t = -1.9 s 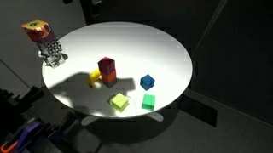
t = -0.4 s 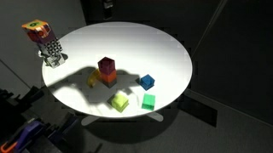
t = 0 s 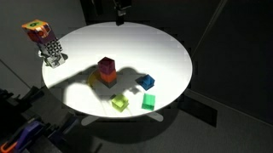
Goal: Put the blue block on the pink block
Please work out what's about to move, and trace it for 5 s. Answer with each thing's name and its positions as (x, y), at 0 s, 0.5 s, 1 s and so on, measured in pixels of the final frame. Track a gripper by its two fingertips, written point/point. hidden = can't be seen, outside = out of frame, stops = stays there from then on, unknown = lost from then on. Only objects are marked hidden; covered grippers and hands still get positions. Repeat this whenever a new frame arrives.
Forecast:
gripper: (119, 25)/(101, 16) (135, 38)/(116, 29) (141, 46)/(121, 38) (142, 47)/(121, 38) (141, 53)/(121, 44) (144, 64)/(125, 55) (147, 70)/(130, 60) (152, 68)/(136, 59) (153, 72)/(138, 63) (153, 78)/(139, 69) (154, 82)/(140, 73)

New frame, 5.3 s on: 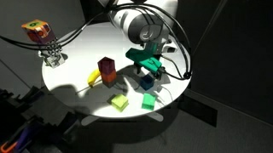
blue block: (147, 82) (147, 82) (147, 82) (147, 82) (146, 82) (147, 80) (145, 76) (142, 70) (134, 63) (126, 58) (117, 56)
gripper: (153, 82)/(139, 74) (152, 83)/(139, 75) (152, 84)/(139, 76) (151, 85)/(139, 78) (148, 85)/(140, 80) (150, 83)/(141, 78) (149, 78)/(139, 74) (146, 72)/(134, 69) (138, 64)/(126, 61) (129, 59)/(117, 57) (119, 58)/(107, 55)

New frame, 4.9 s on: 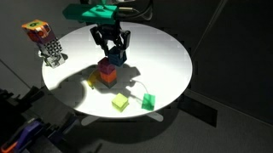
blue block: (117, 57) (113, 54) (111, 53) (108, 54) (106, 56) stops
gripper: (120, 58)/(108, 56) (116, 56)/(104, 54) (115, 55)/(102, 53) (111, 55)/(99, 53) (109, 58)/(97, 55) (110, 59)/(95, 56) (112, 59)/(93, 55) (115, 58)/(96, 54) (112, 53)/(91, 49) (98, 52)/(77, 47) (81, 46)/(60, 40)

